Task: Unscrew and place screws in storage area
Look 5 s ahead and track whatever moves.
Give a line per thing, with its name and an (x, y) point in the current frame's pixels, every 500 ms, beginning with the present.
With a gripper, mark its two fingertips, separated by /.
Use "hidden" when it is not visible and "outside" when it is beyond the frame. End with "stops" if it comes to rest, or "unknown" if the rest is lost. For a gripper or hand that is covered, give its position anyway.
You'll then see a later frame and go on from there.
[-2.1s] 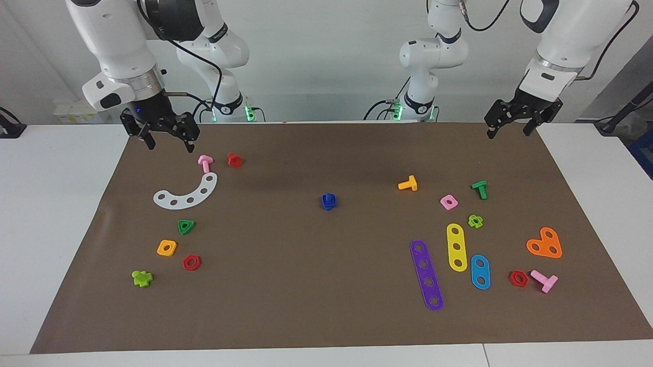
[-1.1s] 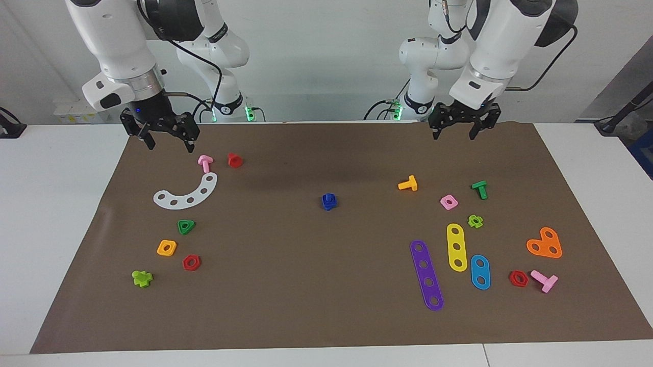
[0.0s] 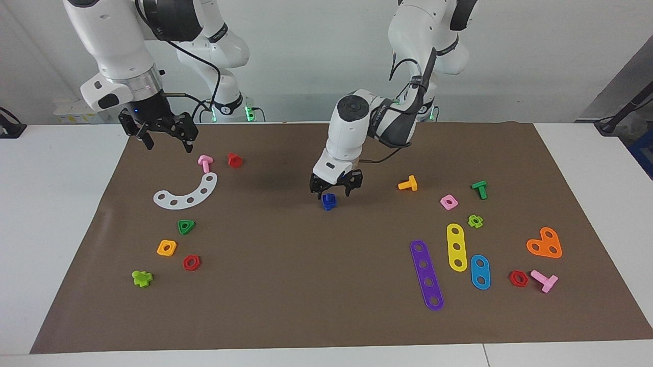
blue square nut: (329, 200) (329, 200) (329, 200) (329, 200) (331, 197) (370, 204) (410, 213) (417, 215) stops
robot's left gripper: (320, 197)/(345, 194) (319, 201)/(341, 200) (320, 201)/(338, 200) (322, 200)/(334, 200) (322, 198)/(335, 197) (358, 204)/(372, 203) (413, 211)/(427, 212) (412, 210)/(427, 212) (430, 205)/(458, 206) (479, 178)/(509, 178) (500, 137)/(534, 137)
robot's right gripper: (152, 147)/(188, 150) (152, 147)/(188, 150) (153, 146)/(189, 149) (156, 146)/(192, 149) (160, 146)/(197, 148) (171, 148)/(207, 151) (239, 168)/(272, 170) (288, 185)/(318, 185) (305, 195)/(332, 194) (314, 201)/(336, 200) (321, 204)/(338, 202)

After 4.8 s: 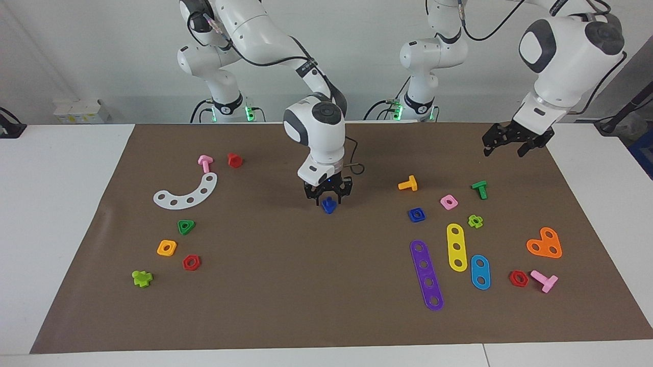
blue triangle-head screw: (329, 205) (329, 205) (329, 205) (327, 205) (276, 213) (232, 220) (209, 225) stops
robot's left gripper: (489, 153)/(520, 153) (503, 133)/(538, 132) stops
robot's right gripper: (318, 204)/(338, 202) (321, 203)/(337, 202) (321, 203)/(336, 202) (326, 202)/(332, 202) (276, 208)/(282, 208) (220, 217)/(226, 217) (202, 221)/(207, 221) (201, 222)/(213, 222) (179, 209)/(209, 210) (155, 167)/(188, 170) (140, 139)/(176, 142)

